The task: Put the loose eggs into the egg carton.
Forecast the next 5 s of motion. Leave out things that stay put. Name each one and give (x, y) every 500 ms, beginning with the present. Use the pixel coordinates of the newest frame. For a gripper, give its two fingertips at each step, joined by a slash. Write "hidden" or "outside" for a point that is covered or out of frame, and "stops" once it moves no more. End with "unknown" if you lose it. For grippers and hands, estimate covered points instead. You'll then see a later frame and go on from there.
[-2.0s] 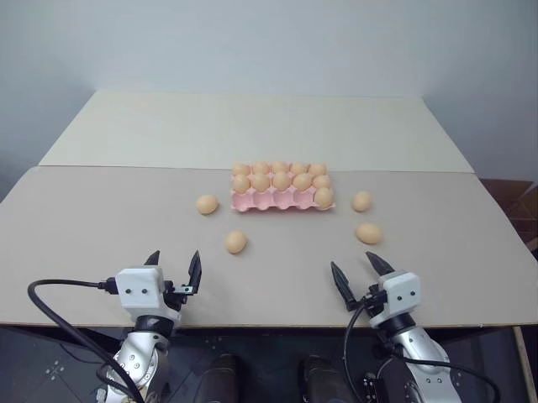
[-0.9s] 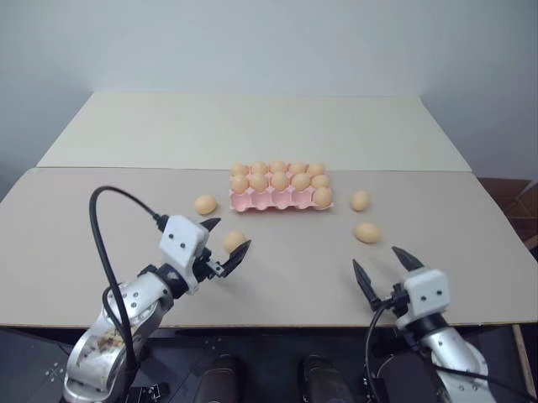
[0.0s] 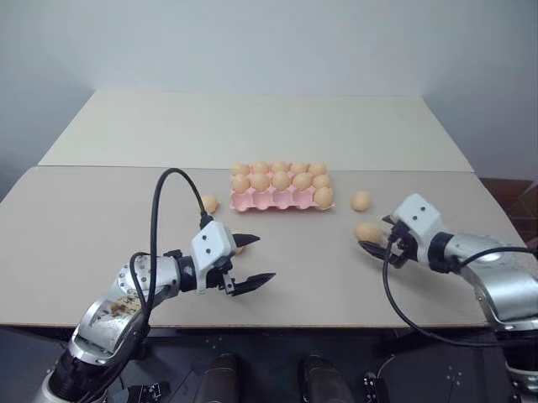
beige egg: (368, 233) (367, 233) (351, 213) (307, 188) (303, 194) (301, 197) (300, 197) (301, 196) hidden hidden hidden
beige egg: (361, 201) (361, 201) (360, 200) (360, 200) (360, 200) (359, 200) (359, 199) (361, 198) (338, 195) (311, 193) (284, 191)
left gripper: (261, 238)/(276, 274) (260, 240)/(275, 275) (240, 233)/(259, 266) (223, 228)/(247, 257) (224, 229)/(248, 256) (227, 229)/(251, 257) (240, 228)/(263, 258) (259, 228)/(279, 260) (251, 228)/(272, 259) (238, 228)/(262, 256) (226, 228)/(251, 253)
right gripper: (358, 242)/(382, 218) (351, 242)/(372, 222) (338, 217)/(358, 204) (295, 190)/(315, 179) (288, 189)/(310, 182) (298, 195)/(327, 185) (327, 198)/(358, 190) (346, 190)/(377, 189) (325, 188)/(349, 185) (297, 190)/(320, 183) (269, 191)/(291, 181)

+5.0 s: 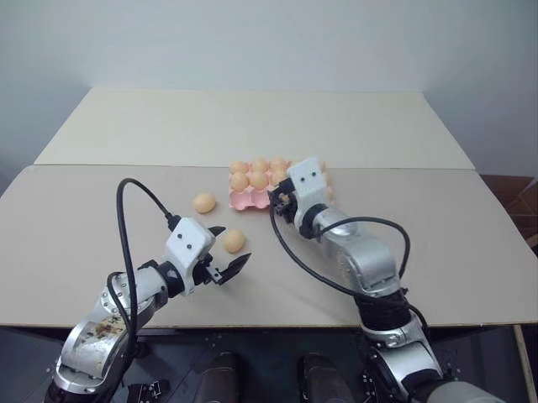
beige egg: (235, 241) (233, 241) (232, 241) (231, 241) (234, 241) (235, 241) (236, 240) (242, 217) (261, 186) (264, 191) (265, 196)
left gripper: (226, 228)/(251, 253) (221, 229)/(248, 253) (217, 231)/(246, 253) (211, 235)/(241, 254) (204, 247)/(241, 262) (216, 241)/(246, 255) (229, 234)/(251, 249) (232, 212)/(248, 224) (251, 182)/(266, 193) (254, 186)/(270, 196) (250, 186)/(276, 200)
right gripper: (269, 191)/(291, 181) (278, 201)/(303, 188) (291, 211)/(319, 196) (303, 234)/(331, 213) (318, 290)/(335, 254) (312, 290)/(330, 253) (307, 290)/(324, 252) (304, 285)/(323, 246) (296, 279)/(314, 239) (299, 250)/(324, 222) (298, 250)/(323, 222)

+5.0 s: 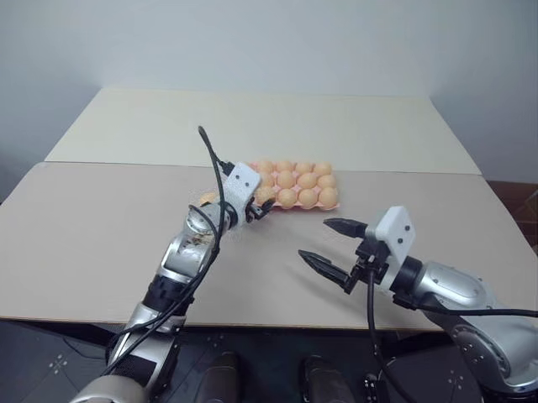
beige egg: (210, 201) (209, 202) (209, 202) (210, 202) (208, 201) (229, 178) (245, 193) (245, 197) (247, 198) stops
left gripper: (250, 186)/(276, 200) (208, 198)/(244, 208) (176, 198)/(209, 209) (192, 189)/(221, 197) (200, 196)/(219, 207) (219, 174)/(238, 182) (236, 188)/(253, 198) (233, 188)/(253, 198) (220, 193)/(248, 202) (193, 209)/(228, 217) (179, 220)/(217, 225)
right gripper: (298, 250)/(323, 222) (296, 260)/(320, 230) (283, 255)/(308, 226) (271, 245)/(297, 216) (267, 249)/(293, 217) (293, 265)/(311, 228) (293, 267)/(311, 230) (293, 266)/(311, 229) (299, 258)/(320, 226) (313, 241)/(344, 219) (327, 230)/(362, 214)

